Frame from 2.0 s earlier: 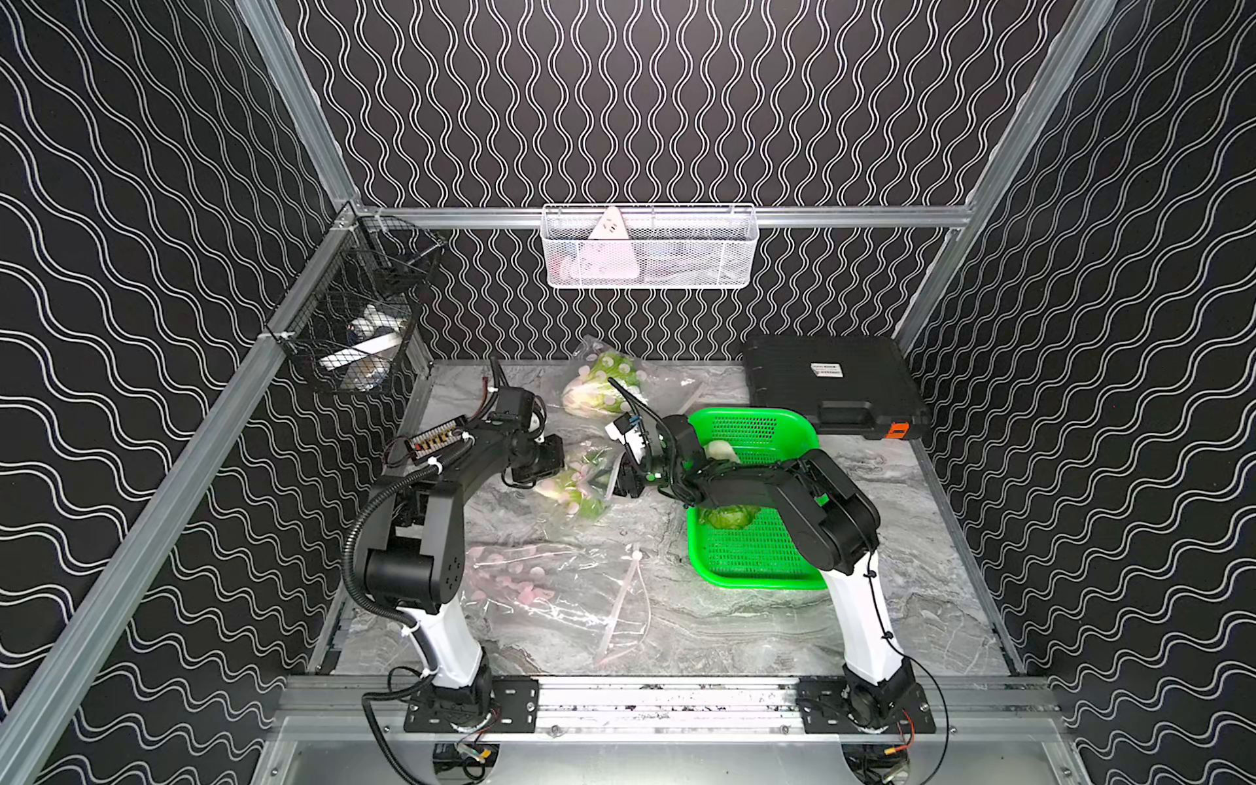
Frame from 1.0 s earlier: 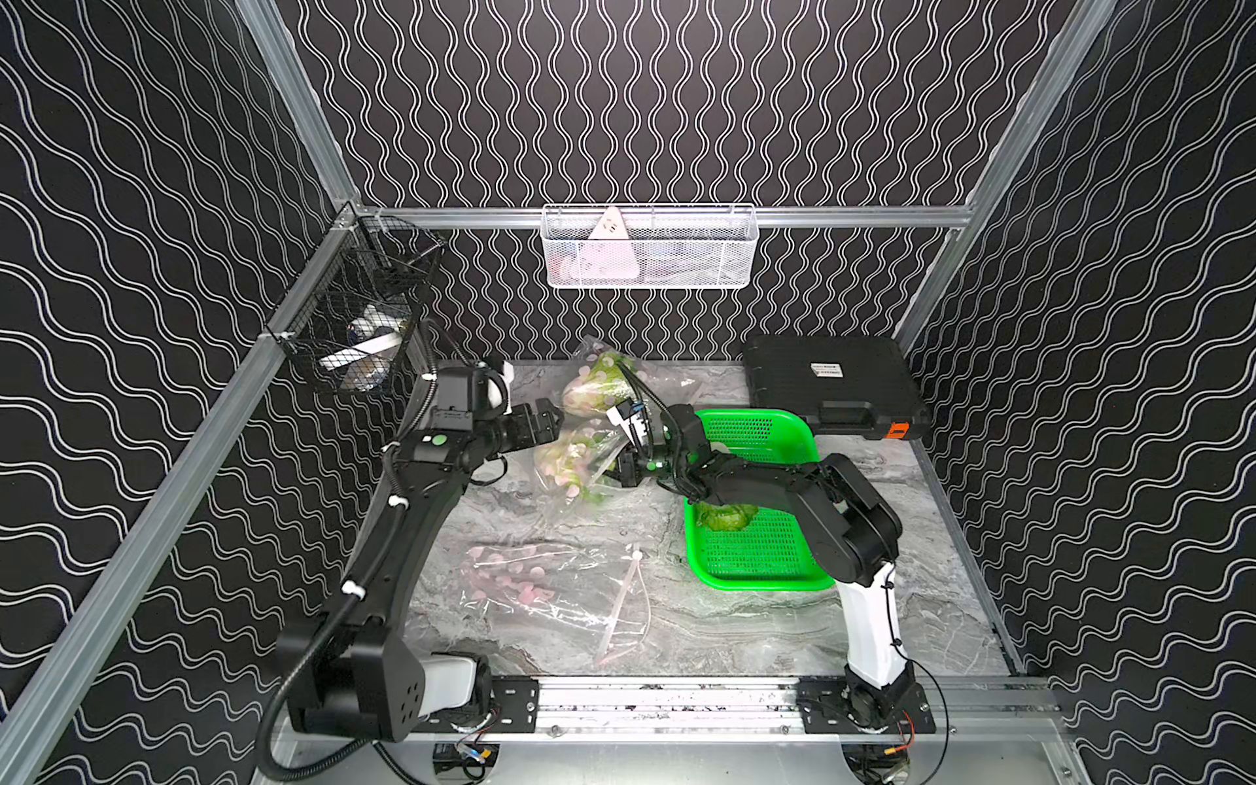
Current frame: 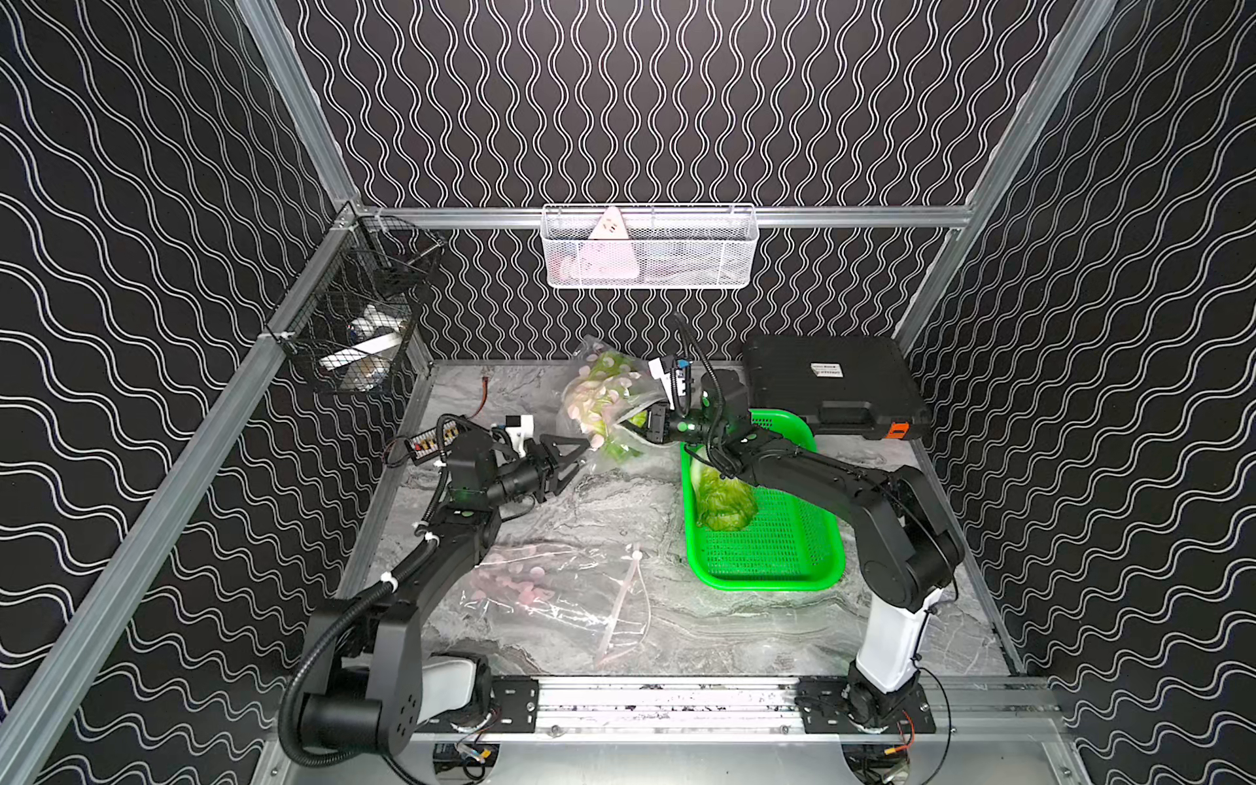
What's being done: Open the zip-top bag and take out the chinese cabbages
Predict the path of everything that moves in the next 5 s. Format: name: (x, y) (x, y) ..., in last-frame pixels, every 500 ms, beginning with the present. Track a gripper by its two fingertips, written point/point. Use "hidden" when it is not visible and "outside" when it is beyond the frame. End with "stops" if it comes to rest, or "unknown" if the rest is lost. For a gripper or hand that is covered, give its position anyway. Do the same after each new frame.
chinese cabbage: (612, 424) (615, 424) (616, 427) (613, 433) (617, 453) (607, 471) (597, 492) (604, 501) (627, 478) (669, 457) (734, 404)
clear zip-top bag with pink dots: (606, 420) (609, 420) (610, 420) (607, 425) (603, 443) (590, 455) (577, 468) (559, 474) (544, 462) stops
robot's left gripper: (584, 459)/(587, 443) (580, 459)/(590, 434) (594, 479)/(605, 456) (594, 458)/(595, 458) (560, 461)/(560, 461) (538, 465)/(539, 465) (506, 482)/(506, 482) (484, 487)/(485, 487) (478, 492)/(478, 492) (465, 496)/(465, 496) (460, 512)/(474, 478)
robot's right gripper: (616, 416)/(617, 416) (625, 417)/(626, 417) (627, 418)/(628, 418) (626, 427)/(627, 427) (633, 448)/(634, 448) (633, 464)/(634, 463) (606, 496)/(607, 495) (627, 505)/(628, 505) (645, 482)/(646, 481) (676, 464)/(677, 463) (735, 416)/(737, 416)

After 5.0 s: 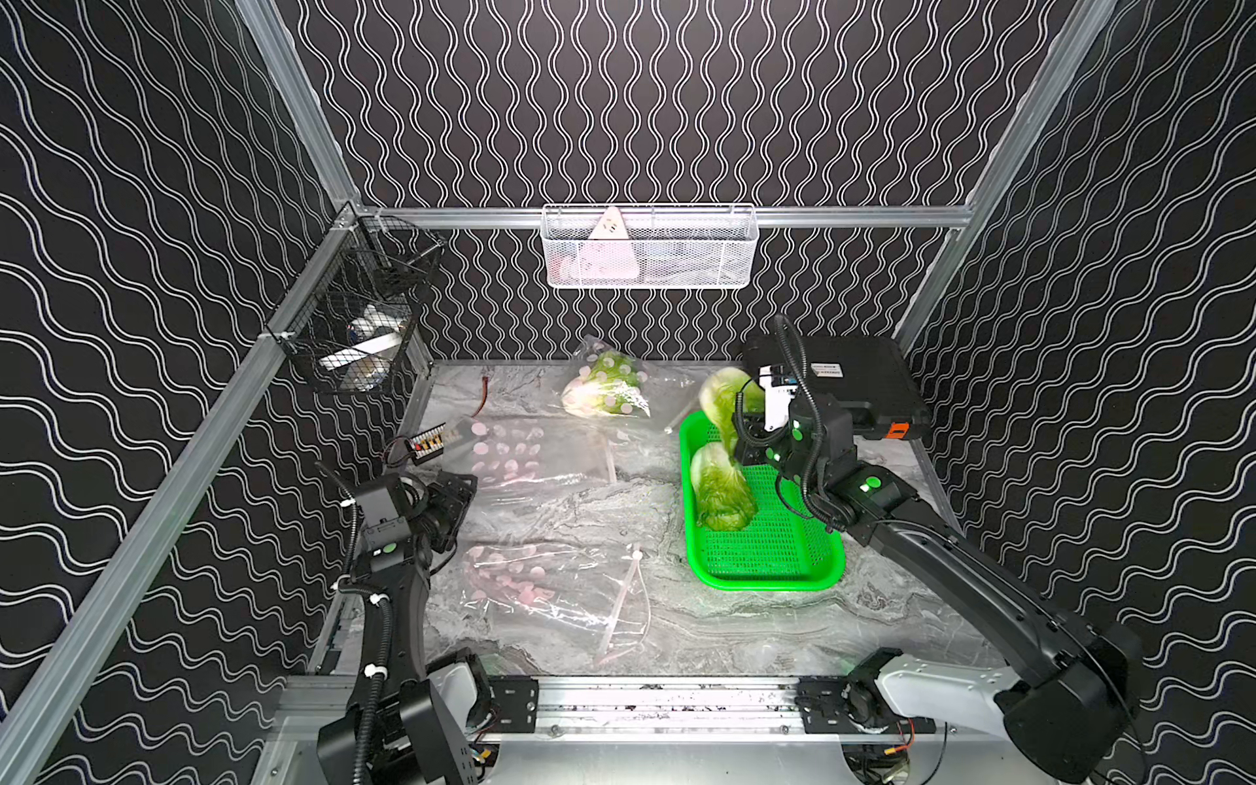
chinese cabbage: (734, 404) (773, 444) (768, 463) (769, 471) stops
chinese cabbage: (605, 387) (605, 387) (605, 387) (605, 387) (605, 387) (606, 387) (608, 387) (608, 383) (595, 395) (575, 432) (565, 452)
clear zip-top bag with pink dots: (538, 455) (540, 449) (543, 471) (544, 475) (544, 475) (544, 475) (544, 475) (544, 475) (542, 482) (538, 501) (533, 522)
clear zip-top bag with pink dots: (626, 389) (626, 389) (626, 389) (626, 389) (626, 389) (626, 389) (626, 389) (624, 383) (615, 395) (596, 427) (580, 443)
robot's left gripper: (460, 512)/(474, 478) (444, 480)/(470, 443) (442, 477)/(473, 443) (517, 441)/(552, 424) (583, 447)/(618, 437) (635, 454)/(656, 435) (651, 437)/(655, 423) (660, 411)/(662, 406) (621, 399)/(621, 399) (573, 408)/(573, 408) (569, 438)/(569, 438)
robot's right gripper: (735, 416)/(737, 416) (769, 439)/(771, 440) (755, 457)/(771, 461) (757, 457)/(790, 468) (761, 438)/(766, 440) (753, 448)/(769, 452) (746, 447)/(764, 450) (734, 455)/(756, 458) (729, 459)/(751, 458) (647, 481)/(669, 455) (601, 465)/(620, 431)

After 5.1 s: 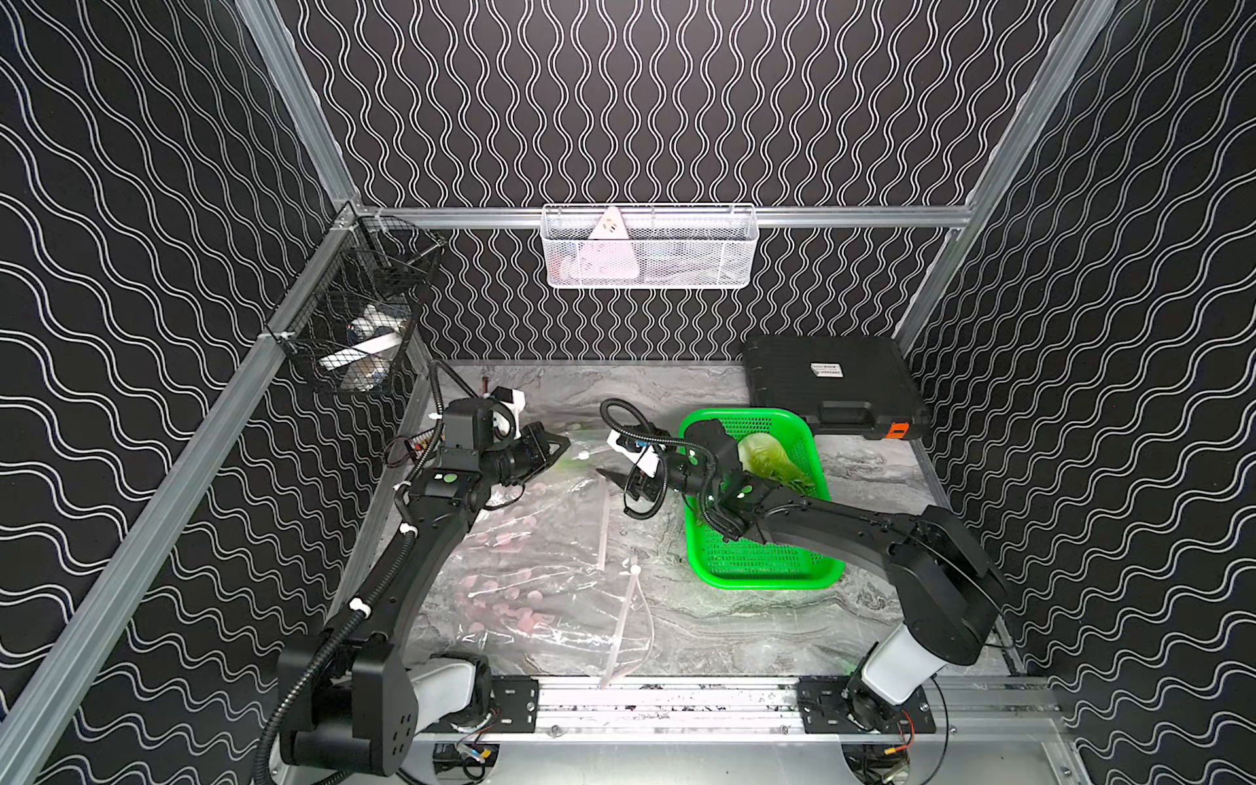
robot's left gripper: (568, 441)/(568, 441) (566, 446)/(566, 446) (565, 445)/(566, 445) (537, 415)/(576, 425) (600, 436)/(610, 463) (606, 448)/(612, 463) (604, 425)/(614, 449) (613, 446)/(614, 451) (614, 458)/(614, 459) stops
robot's right gripper: (599, 469)/(615, 433) (590, 461)/(601, 435) (594, 452)/(594, 450) (625, 456)/(626, 455) (629, 464)/(629, 463) (630, 463)/(630, 462) (630, 466)/(630, 465) (631, 466)/(631, 465) (630, 468)/(634, 446) (622, 467)/(624, 451) (622, 468)/(622, 458)

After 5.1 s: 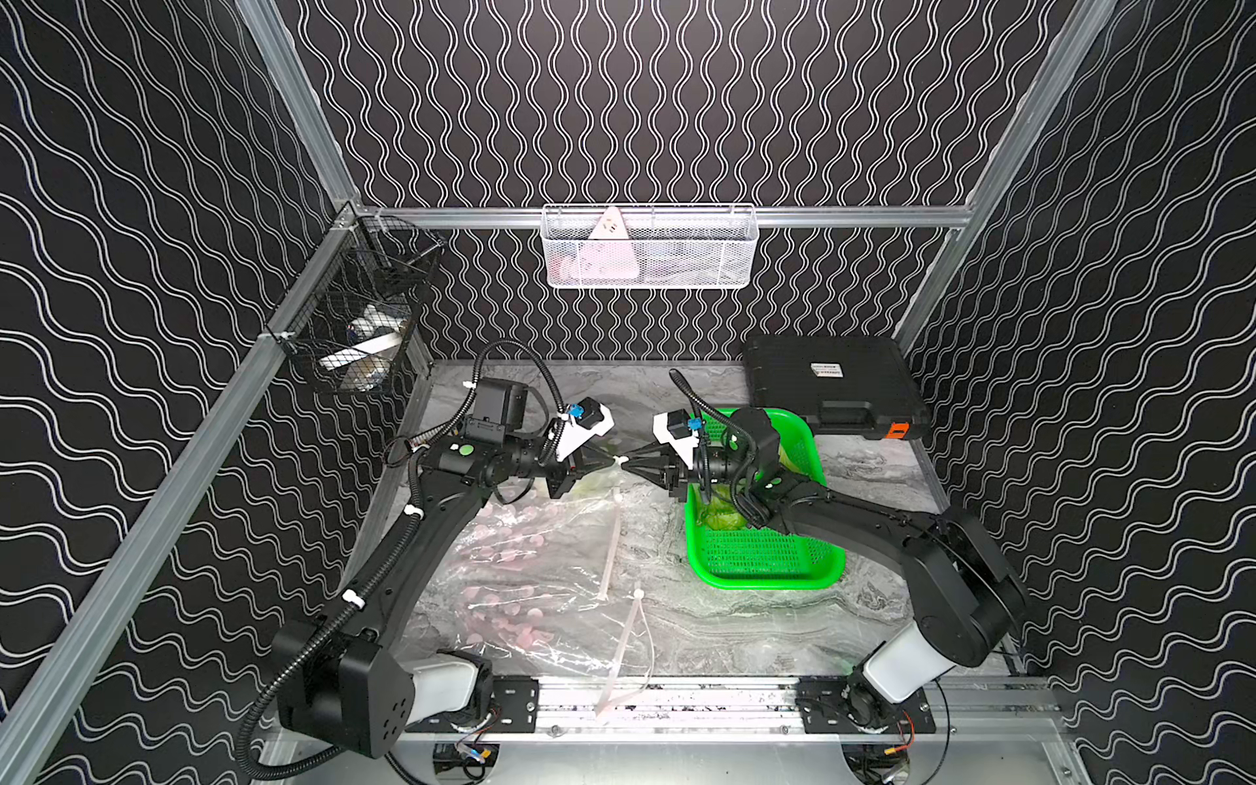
robot's left gripper: (613, 461)/(613, 461) (610, 459)/(610, 459) (577, 427)/(577, 427) (538, 406)/(538, 406) (538, 409)/(538, 409) (538, 409)/(538, 409) (551, 435)/(551, 435) (580, 470)/(580, 470) (583, 477)/(583, 477) stops
robot's right gripper: (622, 465)/(623, 458) (622, 463)/(623, 459) (629, 469)/(630, 465) (644, 482)/(645, 478) (652, 485)/(653, 481) (659, 483)/(661, 479) (663, 476)/(675, 457) (651, 484)/(653, 483) (646, 481)/(647, 481) (647, 498)/(648, 497) (638, 497)/(639, 497)

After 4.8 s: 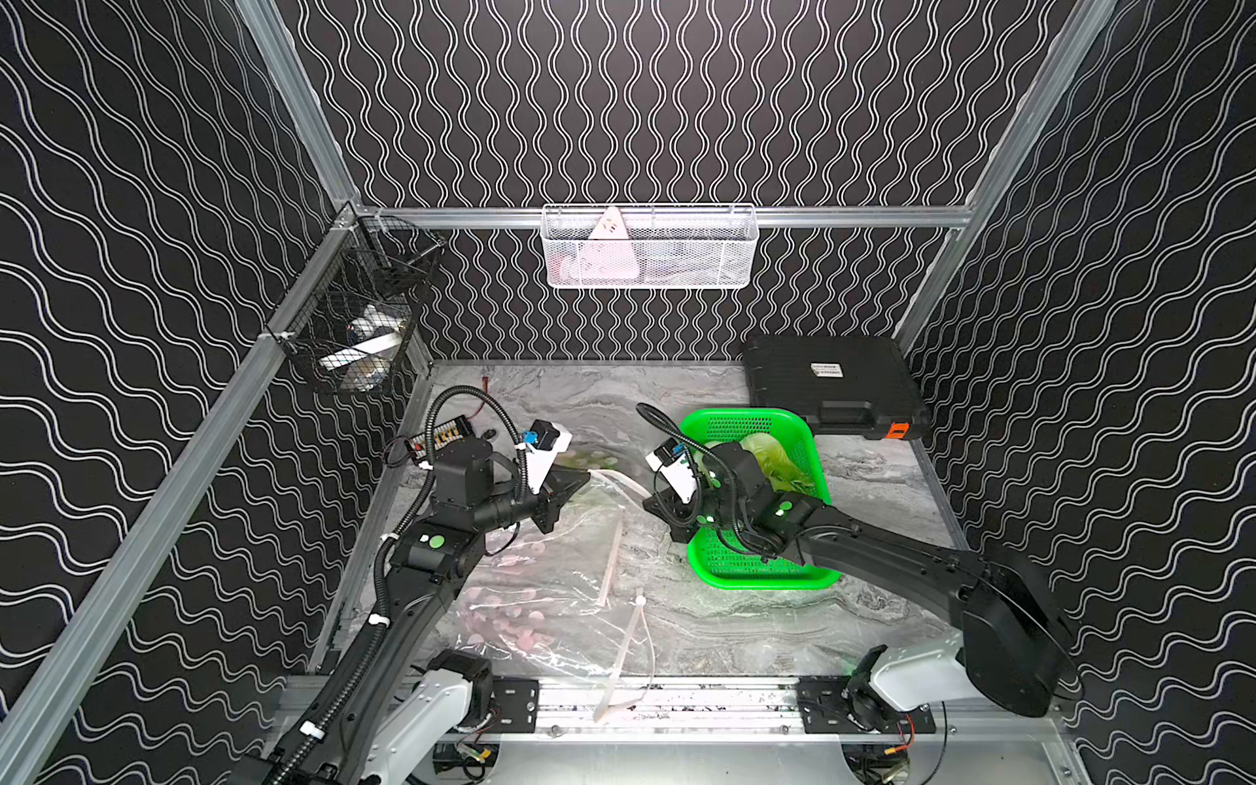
robot's left gripper: (589, 476)/(589, 476) (592, 484)/(592, 484) (594, 478)/(594, 479) (544, 409)/(590, 409) (539, 461)/(565, 451) (542, 462)/(564, 453) (543, 462)/(564, 453) (544, 462)/(566, 453) (546, 459)/(570, 450) (523, 437)/(560, 419) (543, 439)/(566, 412)
robot's right gripper: (644, 506)/(645, 505) (632, 486)/(643, 478) (614, 485)/(631, 475) (613, 480)/(627, 466) (605, 491)/(613, 468) (596, 497)/(603, 469) (592, 487)/(597, 465) (580, 485)/(582, 474) (573, 482)/(574, 481) (592, 470)/(593, 470) (619, 441)/(619, 440)

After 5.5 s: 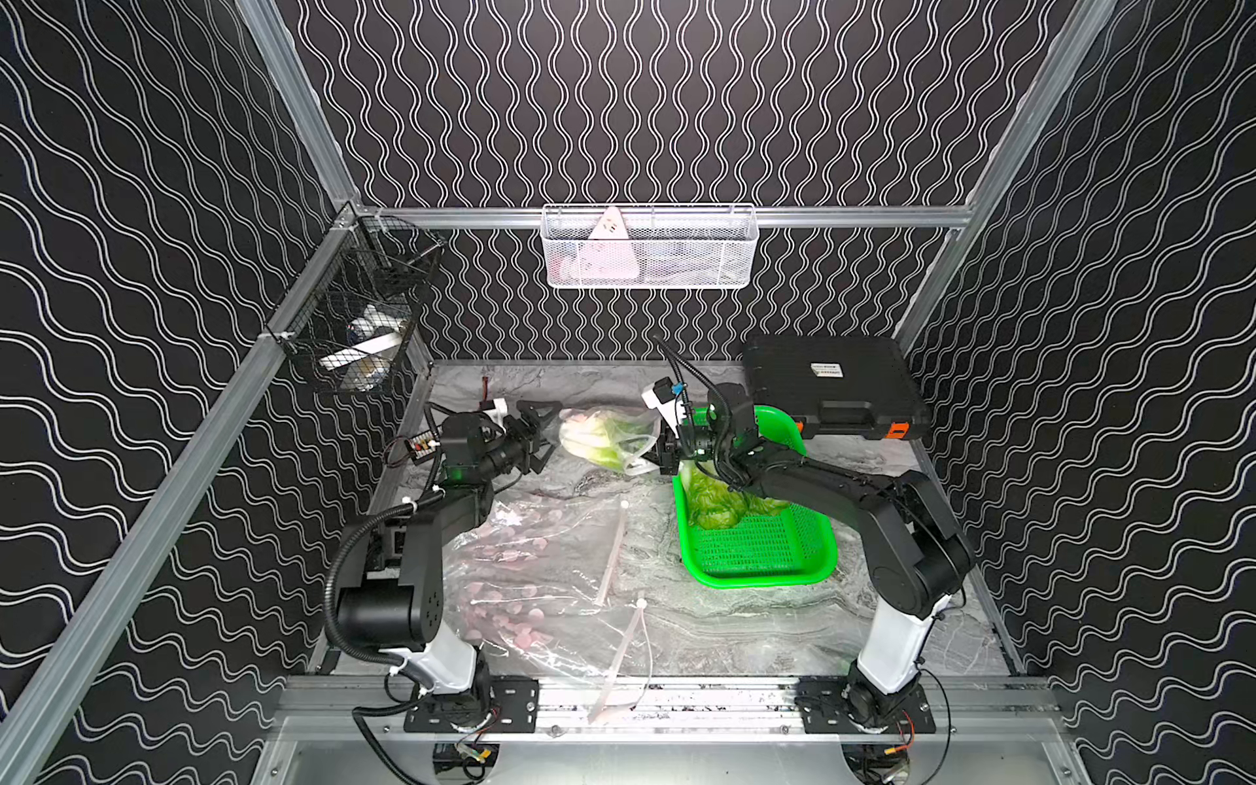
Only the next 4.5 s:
chinese cabbage: (603, 438) (600, 434) (599, 430) (601, 438) (603, 442) (604, 439) (594, 453) (582, 476) stops
clear zip-top bag with pink dots: (605, 436) (603, 434) (599, 430) (595, 437) (592, 440) (591, 437) (582, 449) (573, 470) stops
robot's left gripper: (557, 438)/(560, 405) (555, 426)/(559, 409) (550, 413)/(550, 413) (534, 434)/(535, 434) (519, 443)/(519, 443) (515, 447)/(516, 447) (514, 449)/(515, 448) (514, 469)/(514, 469) (513, 480)/(513, 479) (515, 484)/(515, 483)
robot's right gripper: (620, 444)/(621, 443) (618, 440)/(619, 439) (618, 433)/(619, 432) (627, 443)/(627, 442) (627, 447)/(627, 446) (632, 430)/(632, 430) (631, 429)/(631, 429) (598, 476)/(599, 475) (605, 485)/(614, 481) (615, 476)/(621, 475)

